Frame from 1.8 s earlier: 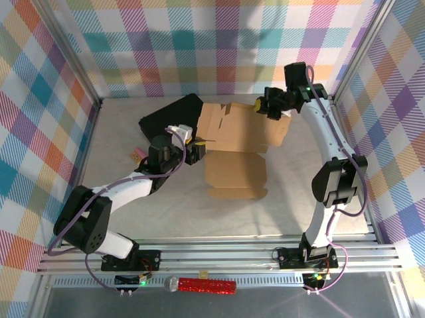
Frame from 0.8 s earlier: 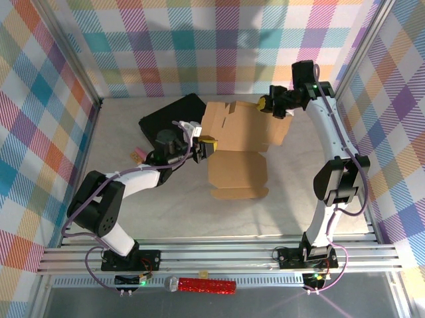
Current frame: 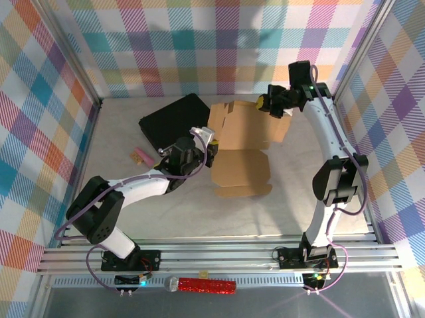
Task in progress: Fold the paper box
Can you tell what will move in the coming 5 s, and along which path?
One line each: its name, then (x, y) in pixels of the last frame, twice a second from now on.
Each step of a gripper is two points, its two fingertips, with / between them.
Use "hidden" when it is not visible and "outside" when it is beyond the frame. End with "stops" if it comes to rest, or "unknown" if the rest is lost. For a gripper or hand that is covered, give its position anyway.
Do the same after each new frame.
brown cardboard box: (244, 142) (251, 142) (251, 142) (250, 146) (249, 150) stops
robot's left gripper: (216, 143)/(217, 143) (222, 141)/(222, 141) (220, 139)/(221, 139) (210, 140)/(228, 147) (174, 152)/(185, 150) (179, 149)/(190, 147) (179, 141)/(192, 138) (223, 156)/(234, 158) (241, 157)/(248, 158) (238, 144)/(245, 144) (239, 145)/(245, 144)
robot's right gripper: (257, 105)/(257, 105) (259, 106)/(259, 106) (256, 106)/(256, 106) (249, 115)/(249, 115) (244, 118)/(244, 118) (242, 120)/(242, 120) (238, 125)/(238, 125) (239, 122)/(239, 122) (239, 121)/(239, 121) stops

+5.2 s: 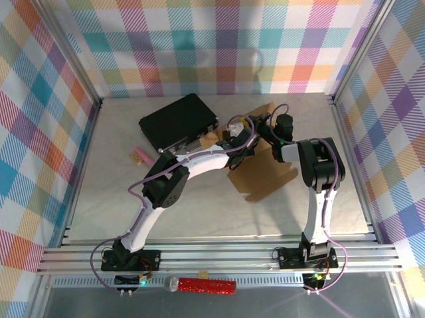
brown cardboard box: (252, 150) (251, 153) (249, 155) (248, 154) (248, 152) (248, 147) (246, 147) (246, 146) (247, 150) (241, 156) (241, 155)
robot's left gripper: (239, 146)/(245, 145) (237, 150)/(242, 149) (232, 149)/(242, 147) (215, 134)/(226, 126) (212, 139)/(215, 123) (223, 144)/(224, 121) (228, 142)/(228, 120) (223, 138)/(223, 123) (222, 135)/(222, 127) (225, 126)/(225, 125) (224, 127)/(224, 127)
robot's right gripper: (241, 119)/(241, 119) (241, 122)/(241, 122) (240, 126)/(240, 126) (245, 123)/(245, 123) (244, 122)/(244, 122) (242, 119)/(242, 119) (240, 120)/(240, 120) (239, 121)/(239, 121) (240, 124)/(240, 124) (245, 116)/(244, 128) (245, 121)/(246, 131)

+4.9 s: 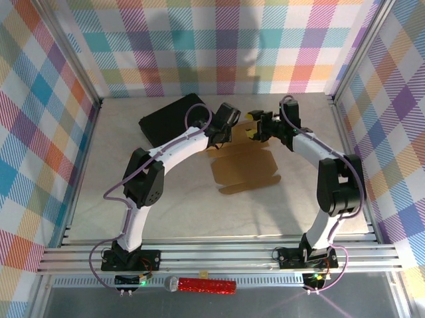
brown cardboard box: (241, 155) (241, 155) (242, 163) (239, 149) (246, 150) (249, 149) (244, 146) (244, 142) (244, 144) (247, 144) (244, 149)
robot's left gripper: (225, 127)/(225, 127) (223, 129)/(223, 127) (202, 135)/(206, 115) (174, 132)/(178, 127) (199, 147)/(202, 147) (201, 150)/(210, 150) (184, 123)/(194, 119) (208, 123)/(213, 118) (210, 112)/(216, 106) (216, 121)/(223, 115) (219, 125)/(226, 118)
robot's right gripper: (246, 118)/(246, 129) (242, 123)/(242, 124) (241, 128)/(241, 128) (237, 120)/(237, 120) (237, 121)/(237, 121) (239, 120)/(239, 120) (240, 115)/(240, 115) (243, 109)/(243, 109) (243, 112)/(243, 112) (244, 112)/(244, 112) (243, 116)/(243, 116)

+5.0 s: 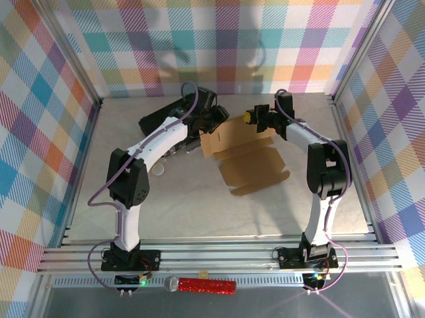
brown cardboard box: (244, 149) (242, 150) (245, 148) (247, 149) (247, 152) (247, 155) (245, 153) (243, 149) (240, 144) (235, 129) (236, 140)
robot's left gripper: (219, 125)/(226, 117) (209, 118)/(218, 110) (204, 107)/(211, 99) (213, 115)/(220, 106) (207, 124)/(210, 114) (216, 124)/(214, 112) (216, 123)/(215, 115) (217, 120)/(217, 120) (215, 108)/(215, 108) (215, 96)/(214, 94) (220, 113)/(217, 105)
robot's right gripper: (243, 116)/(243, 116) (243, 112)/(243, 112) (246, 109)/(246, 109) (246, 113)/(246, 113) (247, 114)/(247, 114) (246, 120)/(246, 120) (248, 117)/(248, 117) (249, 114)/(249, 114) (247, 109)/(247, 109) (247, 97)/(247, 97) (245, 107)/(245, 107)

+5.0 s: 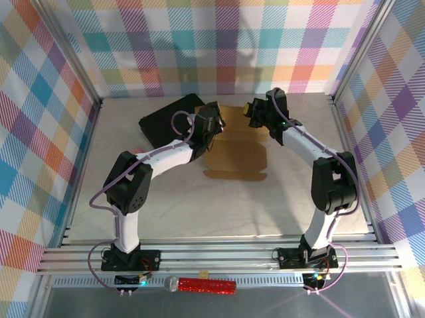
brown cardboard box: (236, 140) (236, 130) (238, 130) (239, 133) (240, 133) (241, 133) (241, 136) (242, 142) stops
robot's left gripper: (220, 113)/(217, 105) (204, 101)/(198, 87) (211, 104)/(207, 94) (210, 105)/(207, 97) (203, 116)/(202, 104) (192, 118)/(194, 115) (205, 126)/(208, 120) (205, 130)/(209, 124) (210, 137)/(215, 131) (209, 140)/(215, 132) (214, 138)/(220, 131)
robot's right gripper: (245, 107)/(245, 107) (254, 90)/(253, 90) (251, 94)/(251, 94) (252, 97)/(252, 97) (250, 97)/(250, 97) (241, 104)/(241, 104) (237, 110)/(237, 110) (235, 118)/(235, 118) stops

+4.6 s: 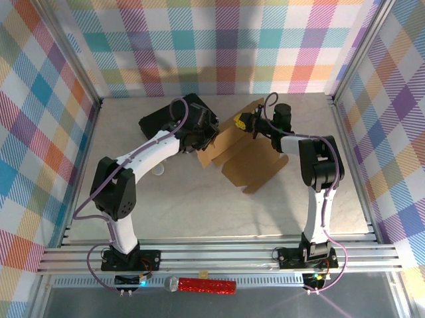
brown cardboard box: (244, 144) (244, 145) (245, 145) (245, 146) (248, 145) (251, 144) (252, 144) (252, 144) (251, 143) (251, 141) (251, 139)
robot's left gripper: (209, 141)/(216, 134) (215, 136)/(220, 129) (219, 126)/(219, 126) (186, 127)/(194, 118) (194, 149)/(196, 148) (211, 151)/(216, 150) (211, 151)/(221, 151) (216, 149)/(227, 150) (219, 147)/(228, 147) (216, 144)/(227, 145) (216, 141)/(224, 142)

